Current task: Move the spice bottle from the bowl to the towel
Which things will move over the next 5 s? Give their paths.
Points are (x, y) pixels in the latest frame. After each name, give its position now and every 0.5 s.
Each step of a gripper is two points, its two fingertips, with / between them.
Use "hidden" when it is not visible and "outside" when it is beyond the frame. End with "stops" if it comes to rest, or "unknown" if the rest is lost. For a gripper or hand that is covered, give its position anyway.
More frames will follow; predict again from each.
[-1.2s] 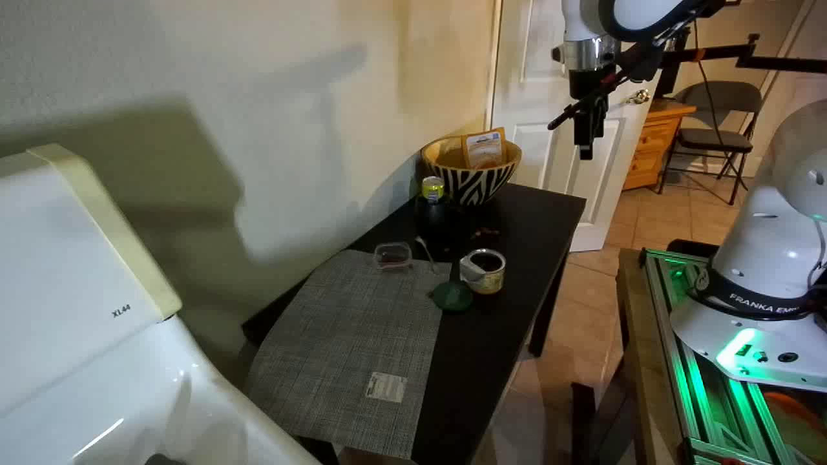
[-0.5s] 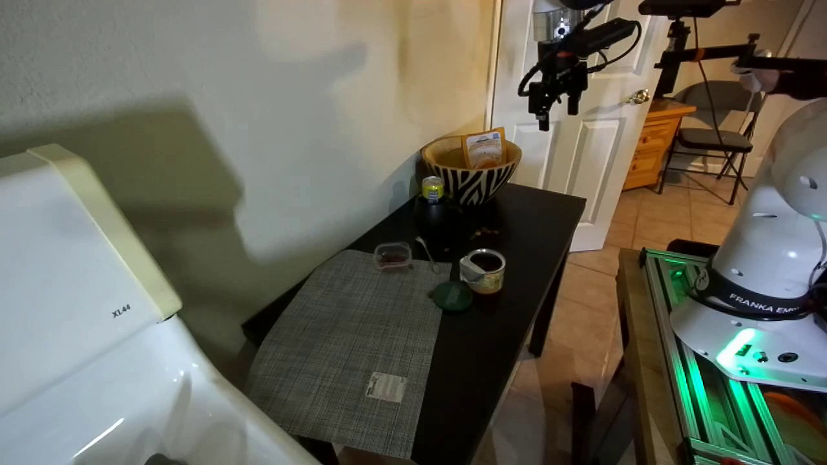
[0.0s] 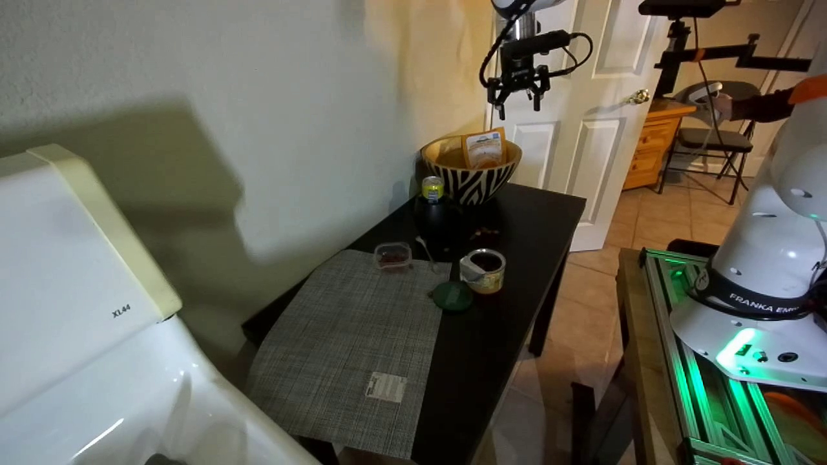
spice bottle with red cap: hidden hidden hidden hidden hidden hidden hidden hidden hidden (465, 174) (467, 150)
gripper: (537, 110)/(505, 119) (521, 122)/(490, 129) (511, 140)/(481, 143) (507, 152)/(481, 151) (496, 152)/(474, 147) (479, 166)/(461, 159) (476, 180)/(460, 173) (479, 184)/(462, 178) (475, 186)/(462, 181) (470, 186)/(461, 183) (472, 143)/(462, 138)

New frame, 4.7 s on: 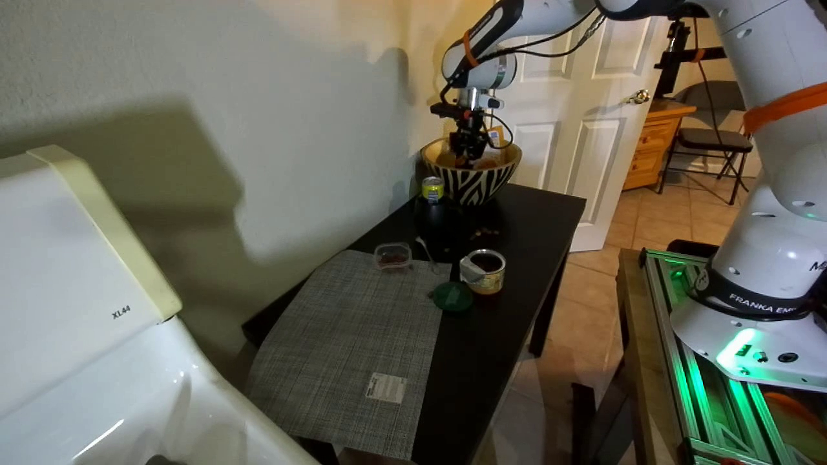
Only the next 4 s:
spice bottle with red cap: (465, 174) (469, 128) (445, 128) (429, 188) (398, 203) (354, 252) (345, 277) (337, 299) (331, 319)
gripper: (470, 171)/(460, 168) (473, 125)/(462, 119) (456, 120)/(439, 111) (440, 187)/(417, 180) (409, 198)/(388, 189) (362, 249)/(343, 240) (350, 285)/(331, 277) (343, 312)/(321, 305) (340, 301)/(301, 288)

